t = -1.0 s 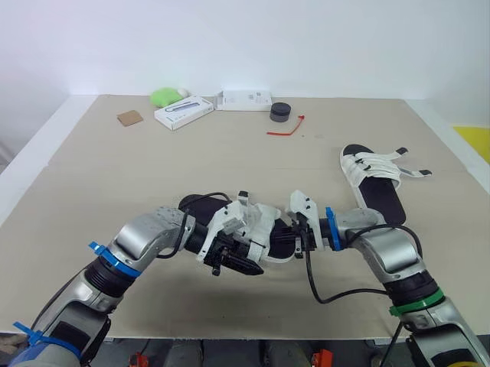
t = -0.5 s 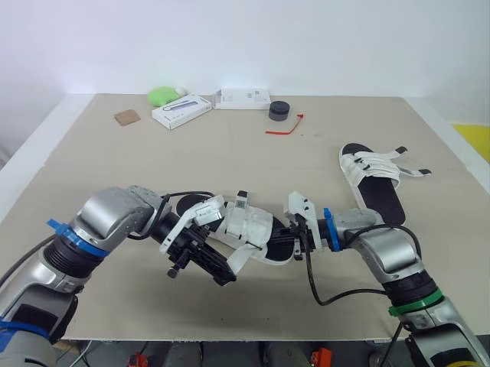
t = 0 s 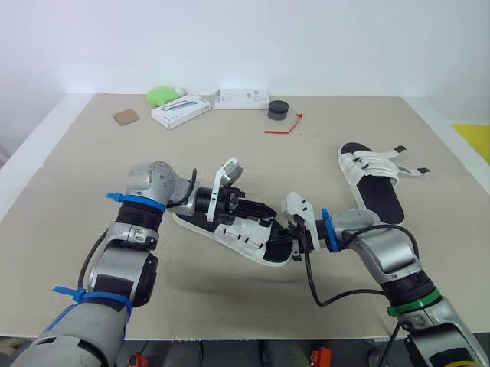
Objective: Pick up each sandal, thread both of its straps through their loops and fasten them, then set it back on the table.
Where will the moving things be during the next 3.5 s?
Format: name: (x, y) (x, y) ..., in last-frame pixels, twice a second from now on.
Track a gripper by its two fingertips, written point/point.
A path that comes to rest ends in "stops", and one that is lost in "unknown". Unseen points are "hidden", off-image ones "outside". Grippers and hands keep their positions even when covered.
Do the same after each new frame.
white and black sandal: (233, 230) (234, 230) (235, 230) (241, 227) (246, 226) (246, 226) (217, 193) (157, 176)
left gripper: (276, 216)/(276, 213) (266, 193)/(267, 190) (257, 170)/(257, 167) (242, 208)/(241, 196) (239, 247)/(234, 224) (252, 239)/(246, 229) (231, 200)/(226, 193) (175, 168)/(169, 166)
right gripper: (260, 243)/(260, 239) (261, 243)/(261, 240) (262, 244)/(262, 240) (276, 235)/(276, 231) (303, 232)/(304, 228) (317, 239)/(318, 236) (321, 233)/(322, 229) (302, 221)/(303, 217)

